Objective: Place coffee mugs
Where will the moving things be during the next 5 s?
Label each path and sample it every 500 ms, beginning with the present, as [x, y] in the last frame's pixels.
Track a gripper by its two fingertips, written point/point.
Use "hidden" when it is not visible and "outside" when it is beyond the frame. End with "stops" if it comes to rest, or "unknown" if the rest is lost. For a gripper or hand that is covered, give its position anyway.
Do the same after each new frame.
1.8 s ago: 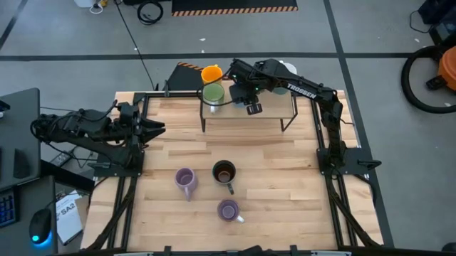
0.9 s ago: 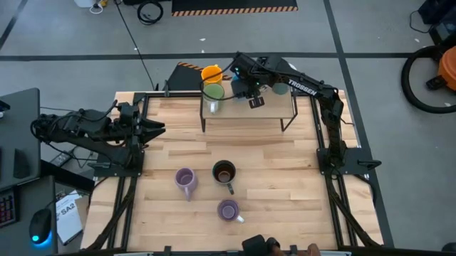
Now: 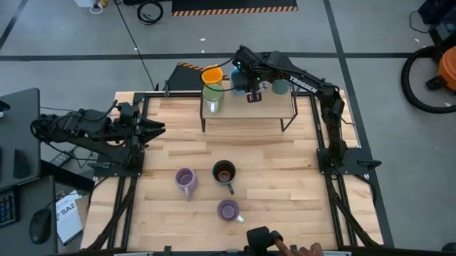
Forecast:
robot's left gripper: [166, 125]/[166, 130] [166, 125]/[166, 130] [166, 126]/[166, 130] [166, 126]/[166, 130] [166, 126]/[166, 130] [171, 127]/[172, 132] [177, 130]/[178, 135] [177, 130]/[178, 135] [177, 130]/[178, 135] [177, 131]/[178, 135] [177, 134]/[178, 138]
robot's right gripper: [245, 86]/[244, 78] [246, 83]/[246, 76] [246, 85]/[245, 78] [244, 85]/[244, 77] [240, 85]/[241, 78] [237, 86]/[239, 78] [233, 110]/[234, 102] [230, 134]/[230, 126] [228, 148]/[229, 140] [225, 166]/[225, 158] [222, 179]/[221, 170]

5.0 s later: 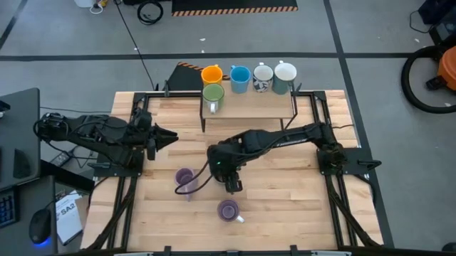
dark gray-green mug: [224, 175] hidden hidden [224, 175] [224, 174] [225, 171] [227, 169] [231, 163] [237, 155] [243, 146] [249, 136]
robot's right gripper: [222, 179]/[221, 170] [220, 184]/[219, 175] [220, 185]/[220, 176] [221, 185]/[222, 178] [220, 182]/[221, 176] [221, 181]/[222, 177] [224, 177]/[224, 175] [230, 171]/[230, 169] [235, 161]/[235, 159] [241, 151]/[242, 149] [244, 140]/[246, 138]

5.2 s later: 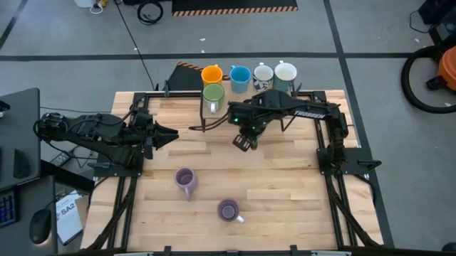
dark gray-green mug: [251, 132] [264, 120] [284, 112] [287, 105] [287, 103] [287, 101] stops
robot's left gripper: [178, 132]/[179, 135] [178, 132]/[179, 135] [178, 132]/[178, 136] [178, 132]/[178, 136] [178, 132]/[178, 136] [178, 132]/[179, 136] [178, 132]/[179, 136] [178, 132]/[179, 136] [178, 133]/[179, 137] [177, 157]/[176, 162] [180, 178]/[180, 183]
robot's right gripper: [246, 135]/[247, 133] [256, 124]/[258, 122] [278, 116]/[279, 114] [281, 108]/[282, 107] [282, 105]/[283, 103] [281, 105]/[282, 103] [279, 104]/[281, 101] [280, 103]/[283, 100] [275, 101]/[277, 98] [255, 109]/[257, 105] [249, 124]/[251, 121]

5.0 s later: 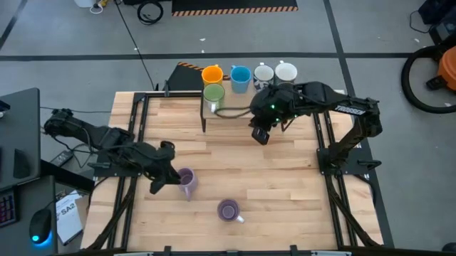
lavender mug: [186, 182] hidden hidden [186, 182] [186, 182] [187, 182] [188, 183] [192, 185] [196, 188] [211, 164] [225, 152]
robot's left gripper: [180, 178]/[180, 183] [185, 184]/[186, 189] [186, 184]/[190, 189] [192, 180]/[196, 184] [188, 179]/[193, 183] [189, 180]/[194, 183] [190, 184]/[194, 188] [194, 186]/[196, 189] [199, 190]/[200, 192] [215, 167]/[215, 168] [229, 155]/[230, 157]
robot's right gripper: [249, 124]/[251, 121] [241, 151]/[242, 147] [245, 158]/[246, 153] [254, 160]/[254, 156] [257, 160]/[257, 155] [254, 162]/[254, 157] [253, 163]/[253, 158] [253, 164]/[252, 159] [257, 159]/[257, 154] [265, 147]/[265, 142] [272, 144]/[272, 138]

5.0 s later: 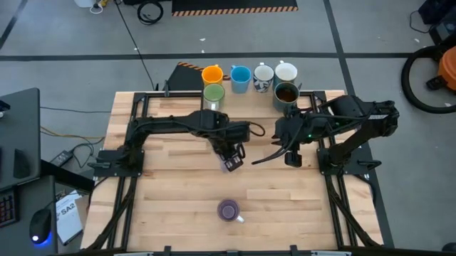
lavender mug: [225, 152] [227, 152] [232, 156] stops
robot's left gripper: [229, 155]/[230, 157] [229, 155]/[230, 157] [235, 162]/[236, 164] [238, 161]/[238, 162] [238, 159]/[239, 161] [234, 162]/[234, 164] [234, 161]/[236, 165] [233, 153]/[235, 160] [227, 146]/[229, 154] [222, 153]/[223, 161] [221, 158]/[222, 167]
robot's right gripper: [272, 144]/[272, 138] [275, 141]/[275, 136] [273, 141]/[273, 136] [271, 140]/[272, 135] [270, 138]/[271, 134] [269, 138]/[270, 133] [269, 137]/[270, 133] [269, 137]/[270, 133] [268, 137]/[269, 132] [257, 142]/[258, 137] [247, 147]/[248, 142]

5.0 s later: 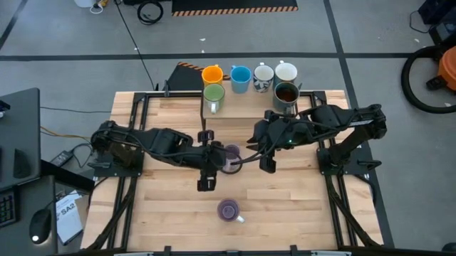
lavender mug: [232, 157] [232, 157] [232, 157] [232, 157] [232, 157] [232, 157] [232, 157] [234, 155] [236, 155] [237, 153] [239, 144]
robot's left gripper: [221, 158]/[222, 167] [206, 160]/[206, 169] [193, 154]/[194, 162] [182, 151]/[183, 158] [175, 143]/[175, 149] [173, 138]/[174, 143] stops
robot's right gripper: [247, 147]/[248, 142] [240, 152]/[241, 148] [230, 163]/[231, 154] [224, 162]/[226, 153] [228, 156]/[228, 146] [232, 163]/[231, 154] [232, 167]/[231, 157] [233, 167]/[232, 159] [234, 168]/[233, 164] [235, 162]/[234, 160] [238, 145]/[237, 143]

